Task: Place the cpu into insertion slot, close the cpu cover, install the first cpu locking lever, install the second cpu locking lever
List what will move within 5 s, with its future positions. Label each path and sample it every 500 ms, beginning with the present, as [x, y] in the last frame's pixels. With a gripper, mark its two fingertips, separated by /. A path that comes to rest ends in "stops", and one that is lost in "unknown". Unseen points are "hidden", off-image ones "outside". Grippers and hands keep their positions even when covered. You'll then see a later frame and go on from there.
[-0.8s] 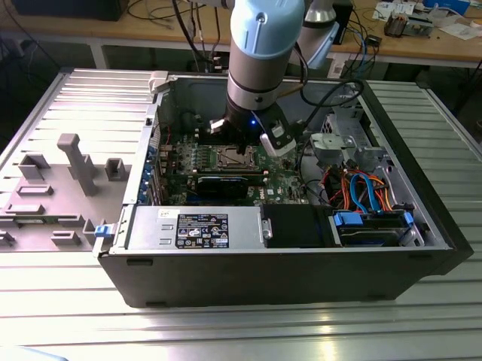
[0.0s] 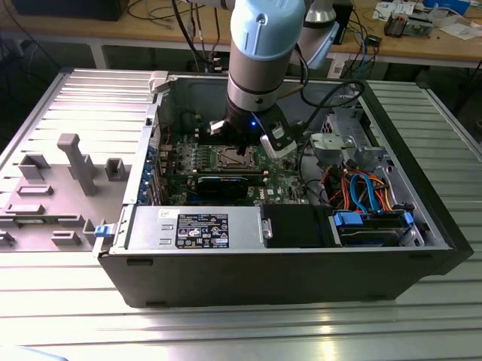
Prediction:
gripper: [241, 159]/[241, 159] [241, 160]/[241, 160] [241, 161]/[240, 161] [236, 162]/[236, 162] [232, 163]/[232, 163] [228, 165]/[227, 165] [225, 167]/[224, 167] [225, 171]/[224, 171] [220, 171]/[220, 171] [218, 173]/[218, 173] [218, 175]/[217, 175]

